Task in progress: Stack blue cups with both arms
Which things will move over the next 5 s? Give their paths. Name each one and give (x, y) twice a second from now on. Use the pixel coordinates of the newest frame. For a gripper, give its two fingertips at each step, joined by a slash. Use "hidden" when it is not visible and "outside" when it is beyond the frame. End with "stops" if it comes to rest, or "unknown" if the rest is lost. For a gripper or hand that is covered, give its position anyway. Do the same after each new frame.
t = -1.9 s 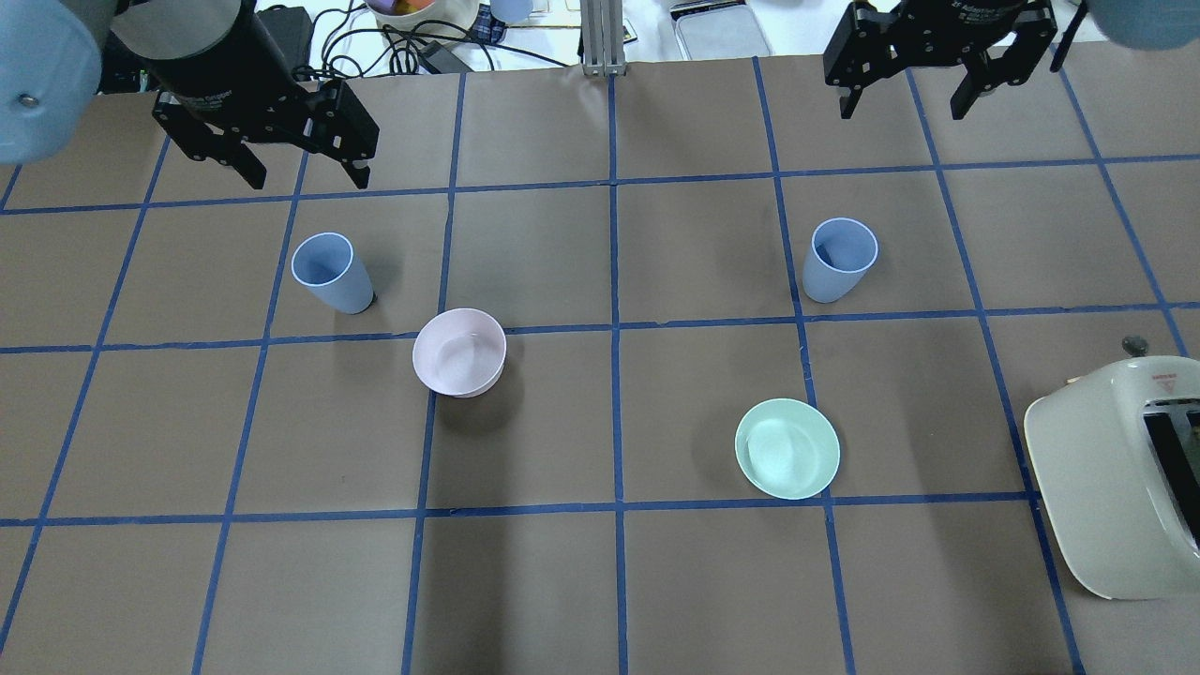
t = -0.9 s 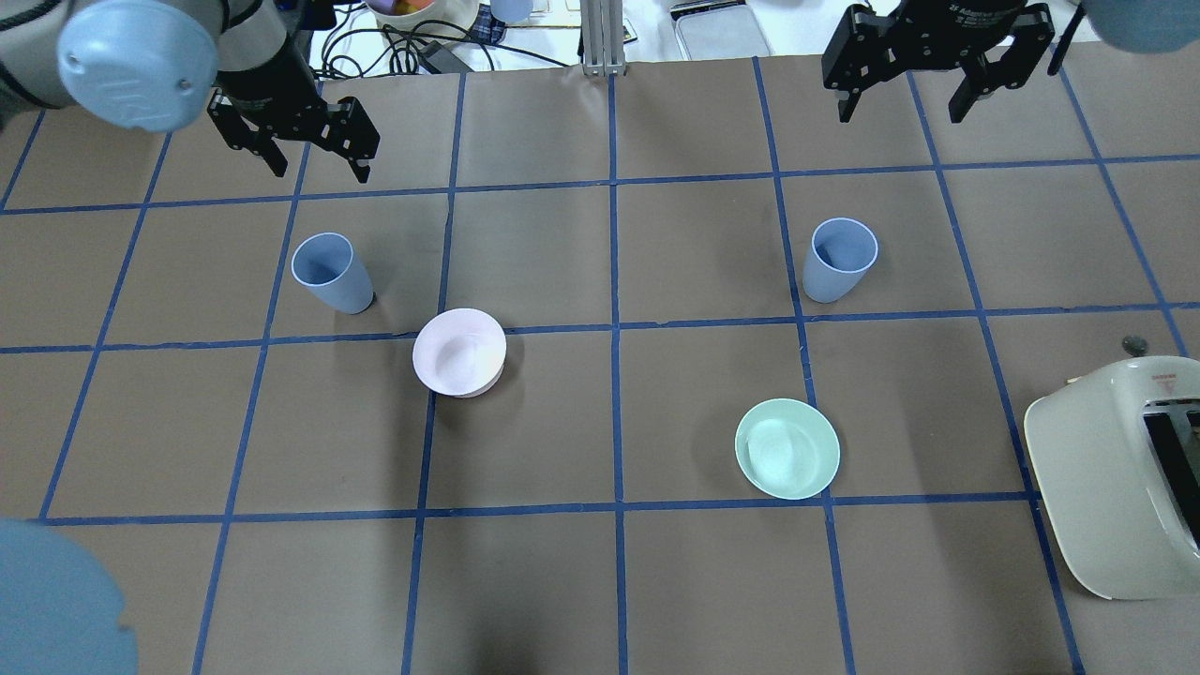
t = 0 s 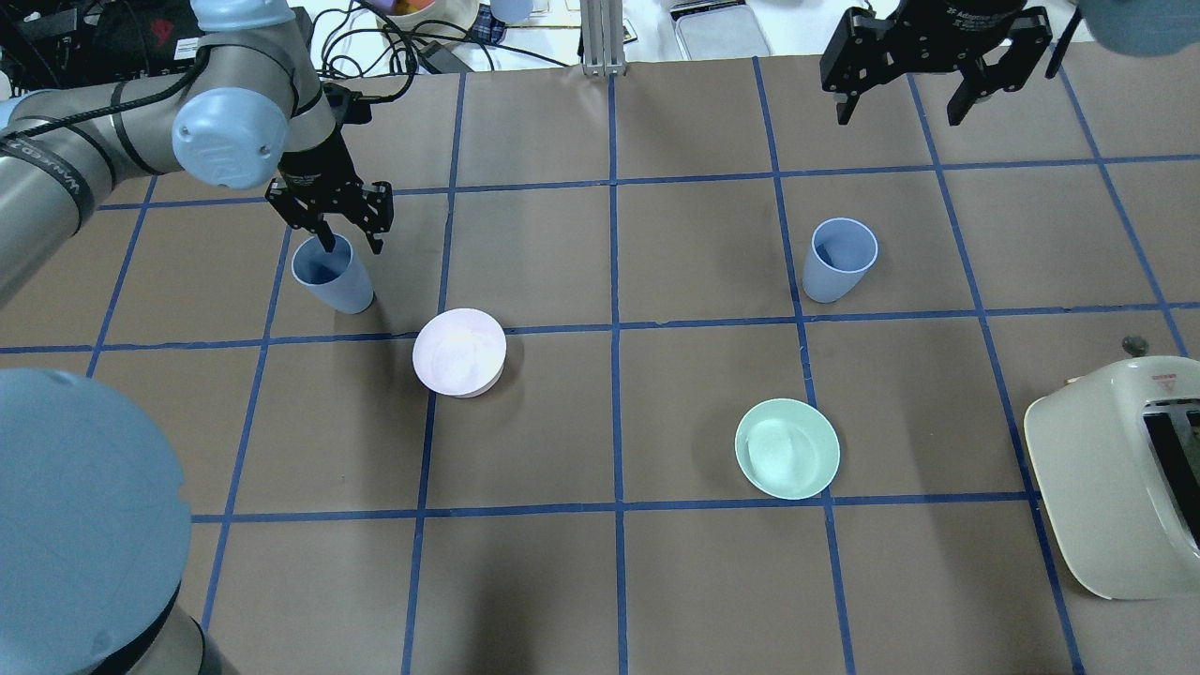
blue cup: (332, 274) (345, 239) (441, 211) (556, 203) (602, 233) stops
robot's left gripper: (340, 259)/(375, 260) (352, 247)/(355, 247) (467, 183)/(470, 183) (597, 195)/(600, 195) (622, 223)/(627, 223) (571, 220)/(623, 220) (470, 197)/(555, 202) (334, 226)/(427, 222) (306, 244)/(403, 235) (297, 245)/(395, 238) (290, 249)/(391, 242)
robot's right gripper: (845, 118)/(946, 119) (845, 118)/(946, 119) (844, 118)/(945, 119) (844, 119)/(945, 121) (844, 120)/(944, 122) (844, 120)/(944, 121) (851, 108)/(951, 110) (870, 96)/(963, 101) (884, 136)/(963, 141) (861, 203)/(932, 205) (852, 245)/(917, 246)

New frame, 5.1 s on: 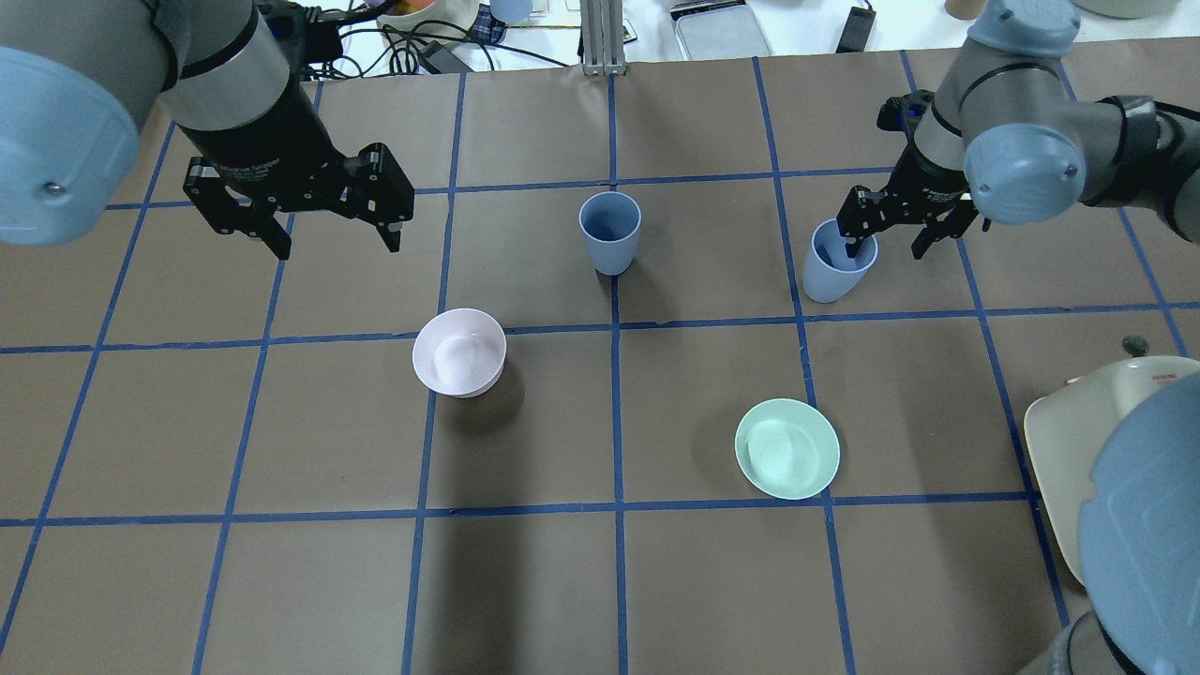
blue cup: (840, 259) (842, 257) (838, 218) (763, 174) (671, 157) (618, 162) (607, 168) (606, 174) (606, 179) (606, 187) (607, 209)
robot's right gripper: (851, 247)/(917, 249) (855, 243)/(888, 244) (868, 210)/(871, 210) (783, 156)/(786, 157) (694, 142)/(697, 142) (647, 156)/(650, 157) (640, 158)/(643, 158) (640, 162)/(643, 163) (639, 168)/(642, 168) (639, 175)/(642, 175) (632, 187)/(654, 190)

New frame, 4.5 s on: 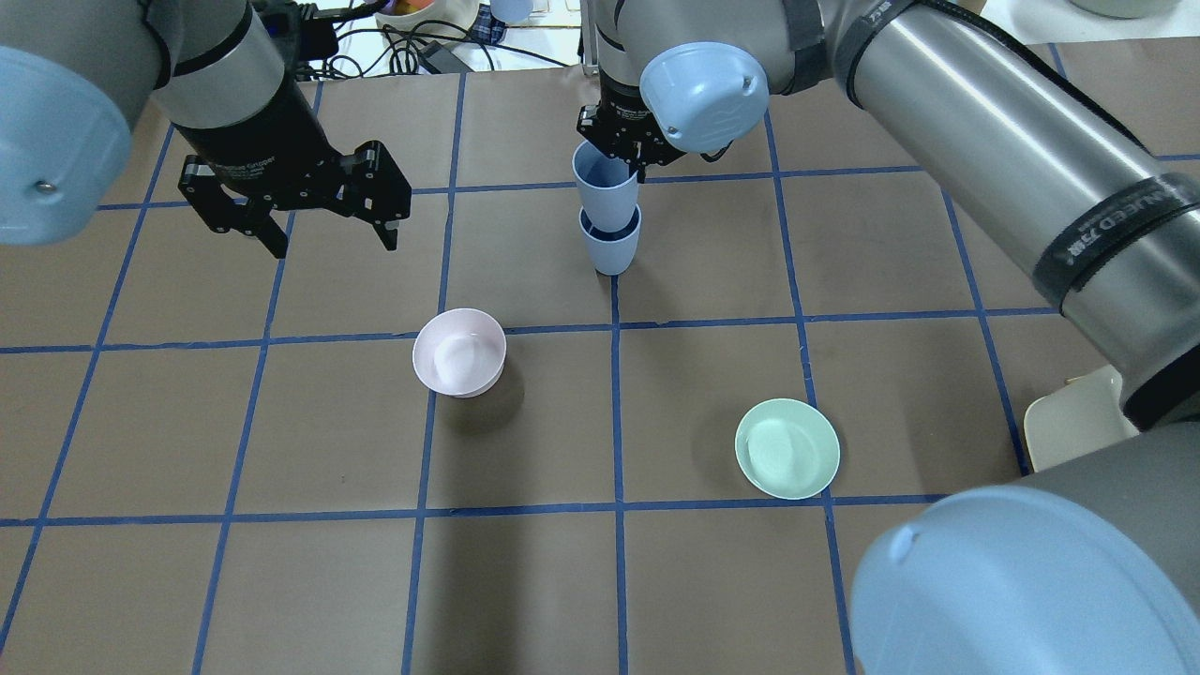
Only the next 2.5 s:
blue cup: (606, 186) (607, 208) stops
robot's right gripper: (639, 174)/(642, 175) (633, 187)/(653, 190) (650, 140)/(724, 147) (804, 128)/(893, 120) (848, 154)/(944, 141) (852, 147)/(949, 134)

